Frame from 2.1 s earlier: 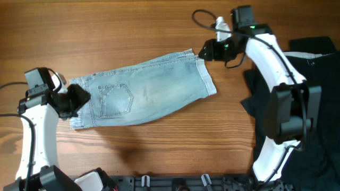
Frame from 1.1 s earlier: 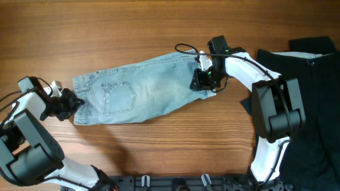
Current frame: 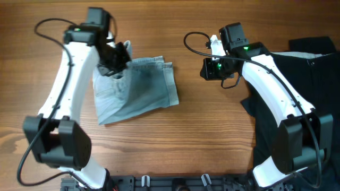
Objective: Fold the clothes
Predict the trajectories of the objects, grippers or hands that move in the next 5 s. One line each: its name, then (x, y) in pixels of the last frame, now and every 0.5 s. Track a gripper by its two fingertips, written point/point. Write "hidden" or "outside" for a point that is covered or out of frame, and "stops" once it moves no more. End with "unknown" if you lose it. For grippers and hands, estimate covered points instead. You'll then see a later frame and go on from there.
light blue denim shorts: (133, 89) (145, 86) (148, 85) (152, 84) (154, 83) (155, 83) (155, 84) (151, 83) (141, 83) stops
robot's left gripper: (126, 67)/(127, 67) (147, 74)/(148, 74) (154, 64)/(155, 63) (159, 71)/(170, 64) (129, 73)/(138, 70) (134, 104)/(139, 103) (127, 103)/(136, 101) (132, 111)/(132, 111) (98, 88)/(99, 87) (109, 107)/(119, 99) (123, 109)/(132, 89)
robot's right gripper: (201, 74)/(206, 74) (188, 86)/(189, 86) (184, 96)/(184, 96) (184, 98)/(190, 98) (193, 78)/(195, 78) (191, 98)/(192, 98) (181, 84)/(182, 84) (184, 98)/(185, 98) (180, 86)/(182, 86) (167, 92)/(169, 92) (166, 92)/(168, 92)

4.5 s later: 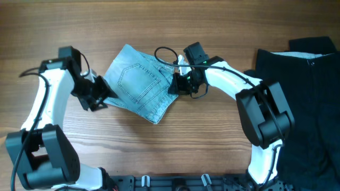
light blue denim shorts: (141, 83) (142, 81) (142, 80) (132, 72) (81, 46) (74, 58) stops
robot's left gripper: (108, 105)/(117, 97) (123, 110)/(132, 90) (132, 96)/(135, 87) (130, 80)/(130, 78) (79, 54)/(79, 53) (67, 79)/(65, 61) (56, 64)/(77, 53) (61, 82)/(90, 74) (64, 81)/(92, 72) stops
robot's right gripper: (168, 91)/(169, 91) (166, 92)/(168, 92) (166, 92)/(168, 92) (172, 79)/(173, 79) (184, 65)/(186, 65) (185, 68)/(188, 68) (222, 53)/(235, 52) (238, 80)/(275, 74) (239, 83)/(276, 79) (237, 95)/(271, 86) (225, 107)/(251, 99)

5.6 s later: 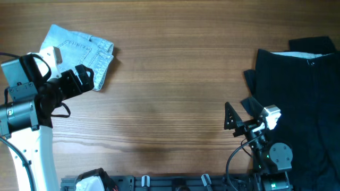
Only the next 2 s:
robot's left gripper: (65, 81)/(92, 72) (79, 60)/(111, 63) (88, 95)/(118, 99) (92, 100)/(120, 103) (92, 100)/(120, 103)

